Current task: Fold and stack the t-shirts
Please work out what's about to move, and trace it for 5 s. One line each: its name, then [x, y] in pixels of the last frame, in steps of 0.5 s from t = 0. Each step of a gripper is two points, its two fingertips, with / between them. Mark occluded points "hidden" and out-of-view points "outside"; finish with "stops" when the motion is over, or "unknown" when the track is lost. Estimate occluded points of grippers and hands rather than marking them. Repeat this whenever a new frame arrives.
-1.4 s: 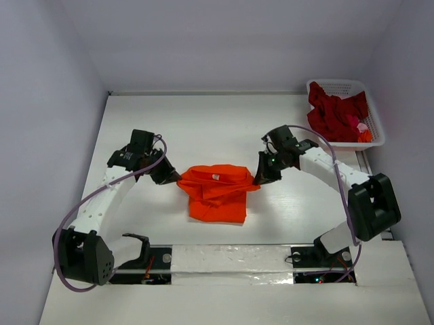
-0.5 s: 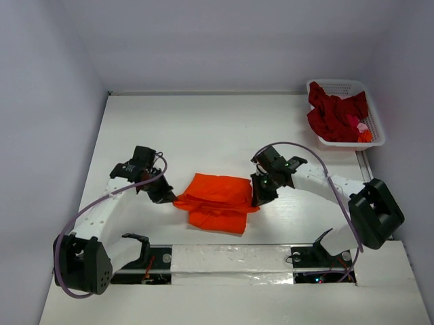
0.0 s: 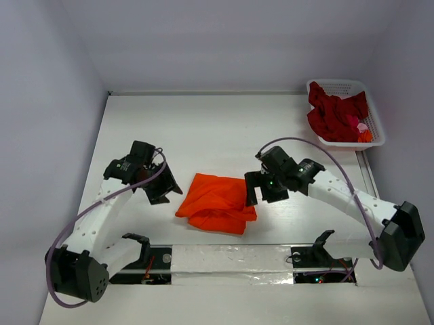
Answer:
robot's left gripper: [170, 200]/[181, 193] [180, 192]/[186, 188] [181, 195]/[186, 191] [181, 195]/[187, 192] [181, 195]/[187, 192] [182, 196]/[187, 192] [182, 196]/[187, 193] [185, 195]/[191, 191] [189, 196]/[195, 193] [200, 197]/[202, 196] [203, 204]/[205, 204]
robot's right gripper: [246, 205]/[266, 202] [240, 204]/[256, 201] [238, 206]/[253, 202] [238, 207]/[251, 203] [244, 206]/[244, 206] [249, 209]/[249, 209] [251, 220]/[251, 220] [253, 226]/[253, 226] [246, 236]/[263, 228] [238, 206]/[238, 206] [229, 203]/[229, 203]

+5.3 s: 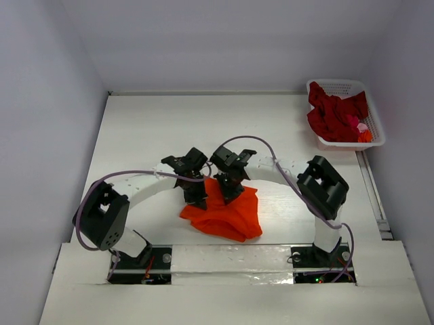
orange t-shirt: [223, 209] [223, 202] [224, 196] [222, 181] [219, 175] [219, 171] stops
robot's left gripper: [205, 208]/[206, 207] [202, 216]/[204, 216] [211, 209]/[212, 208] [206, 191]/[208, 191] [200, 181]/[201, 181] [202, 178]/[203, 178] [201, 169]/[203, 168] [194, 162]/[203, 160] [184, 185]/[190, 183] [188, 183]/[193, 181] [187, 183]/[192, 182]
robot's right gripper: [226, 203]/[226, 203] [225, 202]/[225, 202] [222, 187]/[222, 187] [222, 173]/[222, 173] [223, 163]/[223, 163] [223, 160]/[223, 160] [223, 159]/[223, 159] [222, 148]/[233, 148] [244, 175]/[253, 175] [244, 177]/[252, 176] [242, 179]/[251, 178]

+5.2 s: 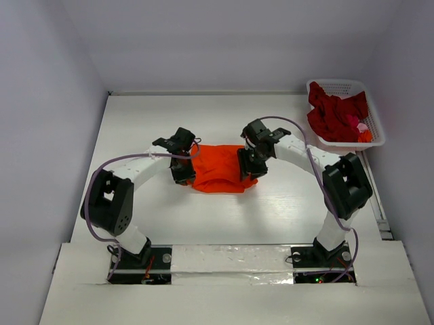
robot's left gripper: [187, 183]/[192, 182] [187, 184]/[192, 182] [188, 183]/[192, 182] [189, 183]/[192, 182] [189, 183]/[191, 182] [190, 181]/[191, 180] [190, 178]/[192, 177] [189, 175]/[191, 174] [186, 176]/[188, 175] [188, 172]/[190, 171] [202, 168]/[204, 167]
robot's right gripper: [241, 181]/[250, 180] [240, 188]/[249, 187] [241, 188]/[249, 188] [245, 189]/[246, 189] [244, 186]/[244, 186] [244, 182]/[244, 182] [245, 181]/[245, 181] [246, 180]/[246, 180] [248, 189]/[248, 189] [242, 202]/[254, 200] [233, 175]/[233, 175]

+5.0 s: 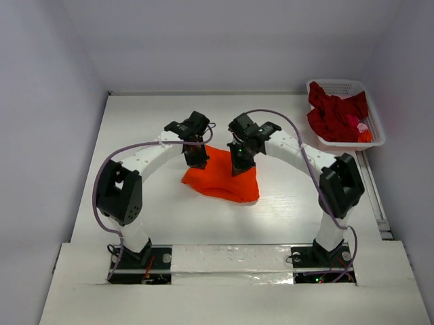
orange t-shirt: [222, 175] [222, 175] [222, 176] [221, 176] [220, 176] [220, 176] [221, 175] [223, 172] [224, 170] [225, 167] [226, 164]
robot's left gripper: [202, 168]/[204, 167] [198, 181]/[200, 181] [196, 188]/[198, 188] [194, 192]/[196, 191] [197, 180]/[198, 179] [202, 152]/[204, 152] [206, 156]/[207, 156] [206, 159]/[207, 158] [205, 157]/[206, 156] [204, 157]/[205, 157] [202, 151]/[204, 151]
robot's right gripper: [233, 175]/[233, 175] [232, 169]/[232, 169] [235, 163]/[235, 163] [236, 158]/[236, 158] [238, 149]/[238, 149] [242, 151]/[242, 151] [233, 174]/[233, 174] [229, 179]/[229, 179] [236, 168]/[236, 168] [237, 166]/[237, 166] [240, 164]/[240, 164]

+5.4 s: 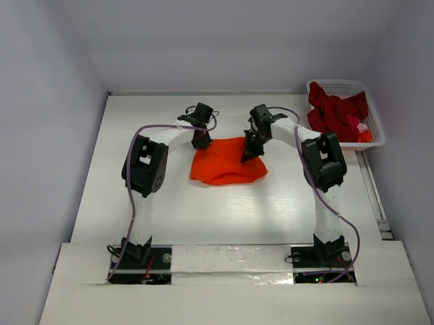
robot's left gripper: [204, 148]/[205, 147] [203, 147]/[204, 147] [198, 143]/[199, 142] [189, 138]/[202, 133] [174, 117]/[198, 107] [151, 109]/[177, 99] [130, 93]/[159, 81] [140, 114]/[167, 108] [126, 134]/[152, 127] [130, 136]/[154, 129] [128, 149]/[153, 145]
robot's right gripper: [243, 161]/[243, 161] [243, 160]/[243, 160] [243, 160]/[243, 160] [245, 159]/[246, 160] [240, 134]/[260, 137] [260, 109]/[283, 113] [270, 90]/[294, 92] [296, 83]/[323, 85] [316, 110]/[340, 114] [321, 118]/[344, 123] [319, 122]/[341, 127]

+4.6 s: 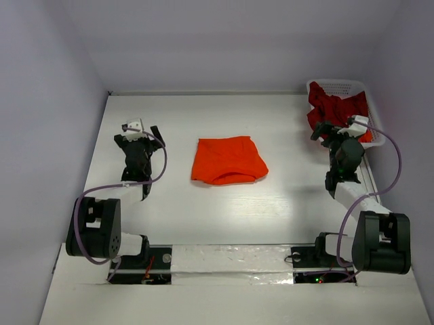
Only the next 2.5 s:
robot's left gripper: [130, 135]/[155, 129] [129, 153]/[154, 150] [137, 160]/[161, 159] [135, 157]/[160, 156] [134, 153]/[159, 152] [134, 153]/[159, 152]
robot's right gripper: [320, 120]/[343, 126] [319, 122]/[342, 127] [311, 119]/[334, 121] [311, 129]/[334, 130] stops

